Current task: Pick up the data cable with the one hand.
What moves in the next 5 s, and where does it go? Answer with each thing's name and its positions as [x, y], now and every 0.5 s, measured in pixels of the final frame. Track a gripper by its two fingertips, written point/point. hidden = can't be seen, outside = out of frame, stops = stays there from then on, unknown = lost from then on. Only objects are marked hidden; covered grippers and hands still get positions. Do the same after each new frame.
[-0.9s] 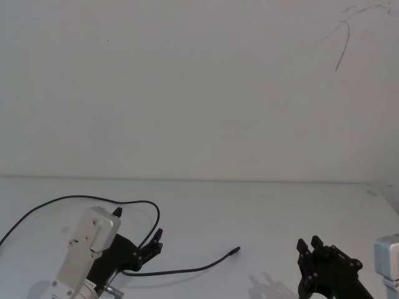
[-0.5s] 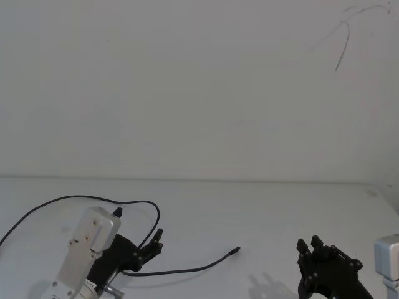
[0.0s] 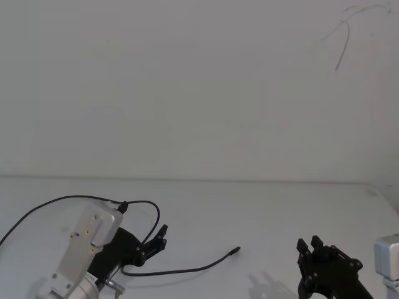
black data cable: [136, 233] [136, 233] [136, 233] [136, 233] [136, 233] [136, 233] [135, 232] [135, 229] [137, 225] [135, 225] [133, 224]
black electric screwdriver: [312, 273] [312, 273] [312, 273] [312, 273] [312, 273] [312, 273] [312, 273] [312, 273] [313, 272] [314, 267] [315, 251]
robot's left gripper: [128, 202]/[165, 226] [147, 198]/[180, 229] [165, 214]/[189, 251] [172, 240]/[190, 281] [173, 246]/[191, 286] [183, 252]/[196, 282] [188, 261]/[193, 273] [192, 258]/[193, 261] [193, 238]/[194, 241] [178, 221]/[180, 224] [162, 213]/[164, 216]
robot's right gripper: [299, 241]/[310, 239] [299, 241]/[310, 239] [299, 241]/[310, 239] [299, 241]/[310, 239] [299, 241]/[310, 239] [299, 241]/[310, 239] [299, 241]/[310, 239] [299, 241]/[310, 239] [299, 241]/[310, 239] [300, 241]/[310, 239] [303, 219]/[315, 217]

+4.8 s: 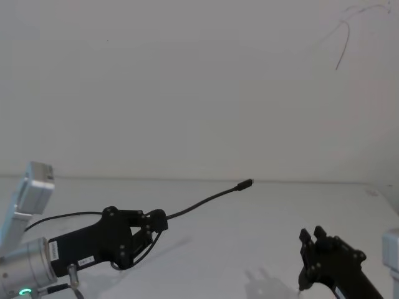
black electric screwdriver: [314, 264] [317, 231] [320, 197] [317, 170] [290, 169] [285, 162] [285, 154] [284, 146] stops
robot's left gripper: [167, 215]/[168, 218] [158, 211]/[159, 214] [155, 210]/[157, 213] stops
robot's right gripper: [302, 234]/[313, 231] [306, 188]/[318, 186] [319, 146]/[331, 145] [317, 132]/[328, 132] [280, 133]/[292, 130] [268, 127]/[280, 123] [272, 120]/[284, 116] [273, 113]/[285, 108] [273, 105]/[286, 100] [271, 106]/[284, 101] [267, 111]/[279, 106]

